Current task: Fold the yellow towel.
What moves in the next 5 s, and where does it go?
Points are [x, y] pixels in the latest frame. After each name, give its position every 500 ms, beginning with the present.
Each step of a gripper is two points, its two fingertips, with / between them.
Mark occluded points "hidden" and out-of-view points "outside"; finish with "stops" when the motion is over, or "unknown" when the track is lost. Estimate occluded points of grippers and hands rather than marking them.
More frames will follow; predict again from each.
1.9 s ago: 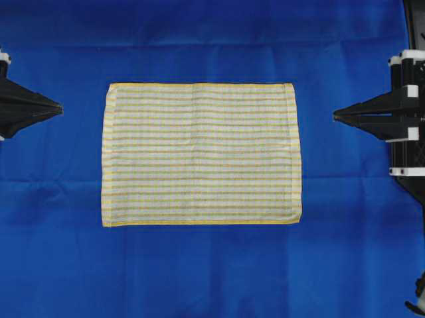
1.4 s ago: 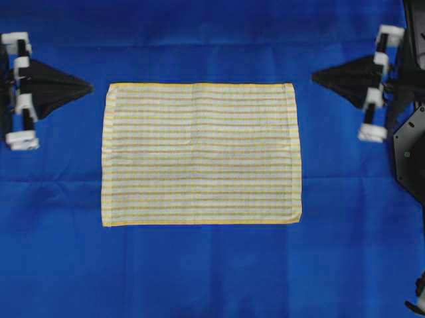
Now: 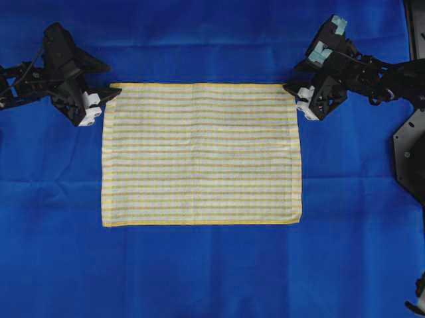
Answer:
yellow striped towel: [201, 155] [201, 150] [202, 146] [202, 149] [202, 157] [202, 174] stops
robot's left gripper: [108, 70]/[120, 92] [112, 82]/[113, 85] [116, 73]/[117, 76] [109, 70]/[110, 73] [108, 111]/[109, 115] [98, 150]/[98, 154] [108, 171]/[108, 175] [110, 171]/[110, 175] [111, 154]/[106, 192] [115, 118]/[119, 152] [115, 122]/[121, 153]
robot's right gripper: [284, 88]/[300, 67] [290, 80]/[293, 76] [291, 72]/[294, 68] [294, 69]/[297, 65] [307, 96]/[309, 92] [303, 142]/[304, 137] [295, 182]/[295, 177] [297, 199]/[297, 191] [295, 200]/[297, 166] [289, 153]/[299, 124] [285, 156]/[297, 128]

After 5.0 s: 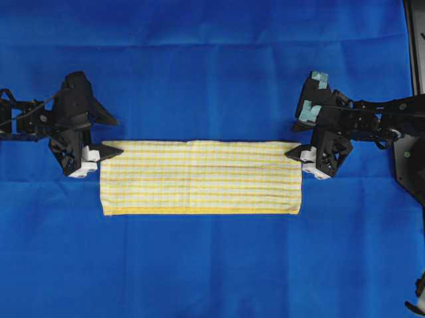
yellow striped towel: [201, 177] [201, 177] [200, 175] [203, 149] [202, 129] [214, 126] [231, 124] [248, 121] [263, 119] [249, 130] [222, 130]
robot's left gripper: [115, 122]/[121, 153] [116, 142]/[117, 151] [115, 146]/[116, 149] [112, 135]/[112, 138] [113, 131]/[113, 134] [135, 175]/[134, 179] [195, 201]/[194, 206] [254, 209]/[254, 213] [281, 208]/[281, 212] [246, 208]/[246, 212] [210, 214]/[210, 219]
robot's right gripper: [285, 156]/[297, 128] [288, 149]/[294, 135] [289, 142]/[291, 137] [300, 121]/[302, 116] [299, 112]/[300, 107] [280, 58]/[283, 54] [249, 19]/[252, 15] [242, 14]/[245, 9] [261, 16]/[265, 12] [237, 23]/[240, 19] [203, 27]/[206, 23]

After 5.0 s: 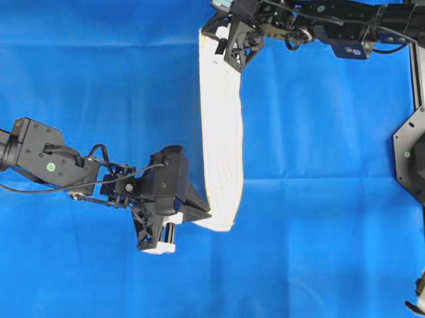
yellow striped towel: [221, 130] [216, 133] [204, 136] [201, 136] [201, 136] [201, 136] [201, 136] [201, 131] [201, 131] [201, 135] [201, 139]
robot's left gripper: [210, 214]/[209, 219] [208, 211]/[206, 234] [184, 199]/[180, 229] [181, 128]/[183, 158] [177, 99]/[181, 128] [174, 41]/[186, 74] [167, 26]/[183, 53] [174, 37]/[178, 43] [175, 39]/[178, 43] [176, 28]/[178, 33] [174, 63]/[176, 67]
robot's right gripper: [203, 27]/[206, 23] [201, 31]/[204, 26] [204, 39]/[220, 13] [240, 71]/[253, 41] [245, 74]/[257, 44] [235, 45]/[255, 17] [226, 51]/[246, 28] [233, 45]/[237, 41] [233, 44]/[237, 40] [232, 33]/[236, 29] [231, 66]/[234, 61]

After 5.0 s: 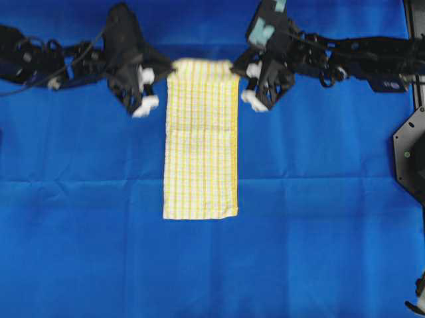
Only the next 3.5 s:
yellow striped towel: [201, 139] [201, 159] [201, 168] stops
robot's left gripper: [174, 64]/[176, 69] [175, 144]/[176, 150] [173, 185]/[173, 190] [173, 191]/[173, 197] [174, 179]/[171, 214] [148, 169]/[144, 200] [103, 140]/[98, 173] [64, 120]/[60, 153]
robot's right gripper: [231, 67]/[234, 62] [233, 135]/[235, 129] [234, 180]/[235, 174] [231, 191]/[232, 185] [226, 210]/[231, 174] [249, 194]/[251, 156] [312, 157]/[311, 117] [345, 146]/[344, 107]

